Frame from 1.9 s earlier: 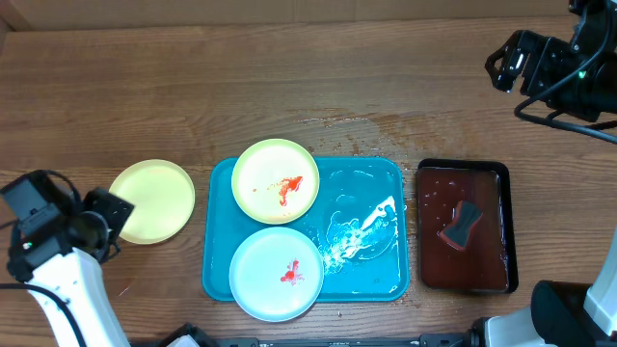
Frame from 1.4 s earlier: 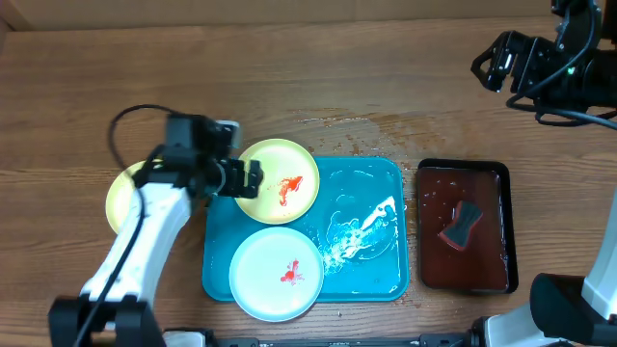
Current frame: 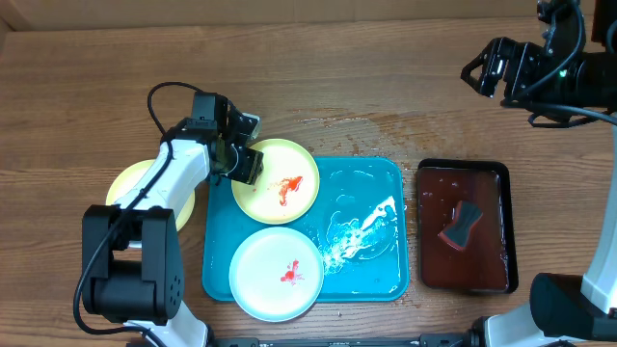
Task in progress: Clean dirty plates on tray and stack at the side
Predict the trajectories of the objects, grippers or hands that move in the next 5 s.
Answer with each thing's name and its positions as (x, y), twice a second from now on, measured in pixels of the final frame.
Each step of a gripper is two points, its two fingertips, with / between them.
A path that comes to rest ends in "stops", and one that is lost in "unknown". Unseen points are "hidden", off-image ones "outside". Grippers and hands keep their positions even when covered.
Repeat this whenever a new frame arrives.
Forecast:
yellow plate with red stain: (276, 181) (292, 191) (308, 199) (322, 200) (332, 201) (334, 201) stops
robot's left gripper: (240, 164)/(261, 170) (257, 176)/(257, 176) (268, 188)/(268, 188) (282, 194)/(303, 198) (288, 192)/(301, 195) (298, 189)/(298, 189) stops
robot's right gripper: (465, 80)/(516, 97) (465, 80)/(516, 97) (465, 80)/(516, 97) (465, 80)/(516, 97) (465, 81)/(516, 97) (461, 111)/(512, 131) (431, 178)/(473, 201) (437, 208)/(471, 231) (444, 210)/(474, 232) (452, 226)/(458, 231) (444, 215)/(468, 233)

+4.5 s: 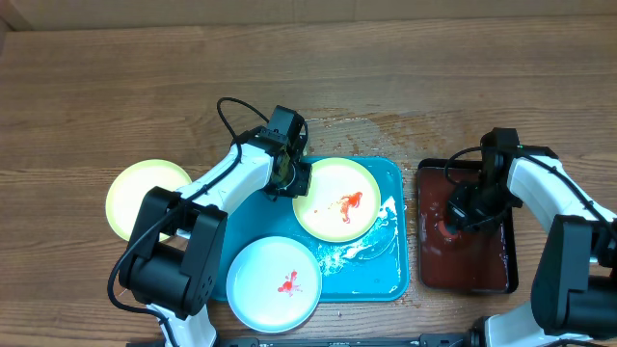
yellow plate with red stain: (336, 200) (336, 200) (336, 200) (336, 200) (336, 200) (337, 200) (339, 200) (341, 200) (346, 207) stops
red and dark green sponge: (457, 221) (456, 221) (455, 220) (455, 223) (460, 206) (440, 189) (398, 185) (364, 189) (348, 200) (322, 203) (327, 207)
robot's left gripper: (299, 189)/(299, 189) (299, 189)/(299, 189) (298, 190)/(299, 190) (298, 191)/(298, 191) (298, 192)/(298, 192) (297, 193)/(297, 193) (298, 200)/(298, 200) (301, 200)/(301, 200) (308, 195)/(308, 195) stops
robot's right gripper: (452, 226)/(458, 231) (444, 215)/(468, 233) (458, 224)/(459, 225) (465, 205)/(465, 205) (464, 222)/(464, 222) (435, 191)/(435, 192) (370, 188)/(370, 188) (368, 195)/(368, 195) (352, 196)/(352, 196) (312, 209)/(312, 209) (328, 210)/(328, 210)

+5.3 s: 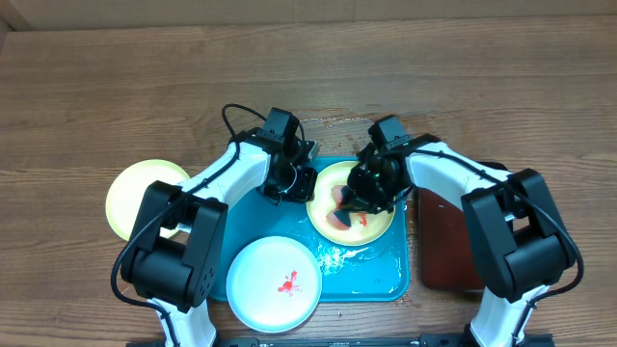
red and dark green sponge: (341, 207) (367, 201) (355, 203) (343, 195) (368, 207) (358, 218) (365, 202) (377, 213) (351, 212) (344, 197) (361, 198)
robot's right gripper: (349, 210)/(349, 210) (384, 201)/(384, 201) (348, 212)/(348, 212) (348, 192)/(349, 192) (386, 211)/(386, 211) (341, 230)/(341, 230) (355, 200)/(355, 200) (389, 223)/(389, 223) (347, 216)/(347, 216) (340, 203)/(340, 203) (372, 195)/(372, 195)

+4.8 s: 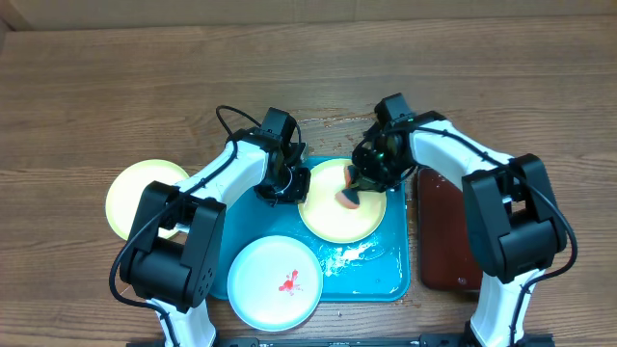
yellow plate with red stain: (342, 200) (347, 206) (344, 209) (344, 209) (344, 209) (344, 209) (344, 209) (344, 209) (344, 209) (353, 194) (387, 198)
red and dark green sponge: (351, 188) (377, 212) (343, 223) (376, 202) (409, 182) (443, 184) (462, 209) (460, 216) stops
robot's left gripper: (302, 201)/(303, 201) (307, 201)/(307, 201) (305, 202)/(305, 202) (304, 203)/(304, 203) (304, 202)/(305, 202) (304, 202)/(305, 202) (304, 202)/(305, 202) (304, 202)/(305, 202) (305, 202)/(305, 202) (311, 186)/(311, 186) (343, 179)/(344, 179)
robot's right gripper: (359, 190)/(359, 190) (388, 217)/(388, 217) (341, 225)/(341, 225) (359, 211)/(359, 211) (383, 174)/(383, 174) (472, 170)/(473, 170) (458, 216)/(470, 222) (444, 192)/(487, 214) (465, 141)/(515, 164) (479, 104)/(534, 122) (497, 78)/(561, 89)

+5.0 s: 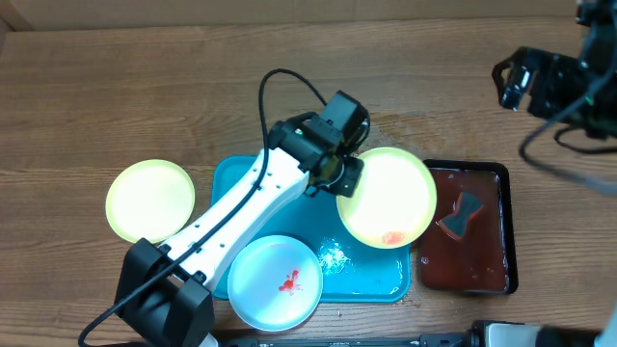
yellow plate with red stain: (387, 198) (415, 180) (434, 172) (449, 176) (454, 167) (461, 167) (465, 165) (465, 168) (464, 173) (463, 170) (464, 186)
robot's left gripper: (343, 179)/(344, 179) (368, 159)/(368, 159) (398, 152)/(398, 152) (414, 149)/(414, 149) (429, 139)/(429, 139) (452, 138)/(453, 139) (460, 133)/(460, 133) (462, 135)/(462, 135) (463, 136)/(463, 136) (461, 146)/(461, 146) (459, 162)/(459, 162)
robot's right gripper: (497, 78)/(561, 89) (502, 116)/(573, 104) (491, 141)/(560, 120) (489, 139)/(557, 111) (488, 139)/(557, 111) (488, 139)/(557, 111) (487, 140)/(556, 111) stops

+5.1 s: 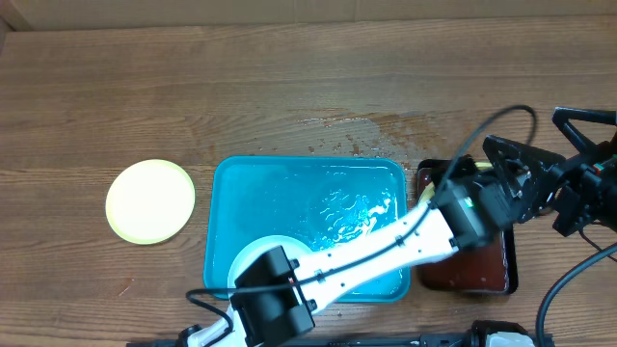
yellow plate with red stain: (464, 191) (418, 172) (329, 165) (218, 156) (154, 200) (153, 198) (150, 195) (142, 196) (148, 202) stops
robot's left gripper: (452, 167)/(452, 168) (370, 125)/(370, 126) (284, 139)/(285, 139) (184, 184)/(184, 184) (140, 238)/(140, 238) (147, 237)/(147, 237) (142, 232)/(142, 232) (127, 238)/(127, 238) (126, 250)/(131, 232) (139, 193)/(150, 176) (220, 231)/(246, 225)
robot's right gripper: (486, 143)/(554, 115) (486, 145)/(553, 117) (484, 147)/(549, 120) (476, 138)/(537, 119) (475, 138)/(536, 119) (475, 138)/(535, 120) (471, 134)/(530, 118) stops

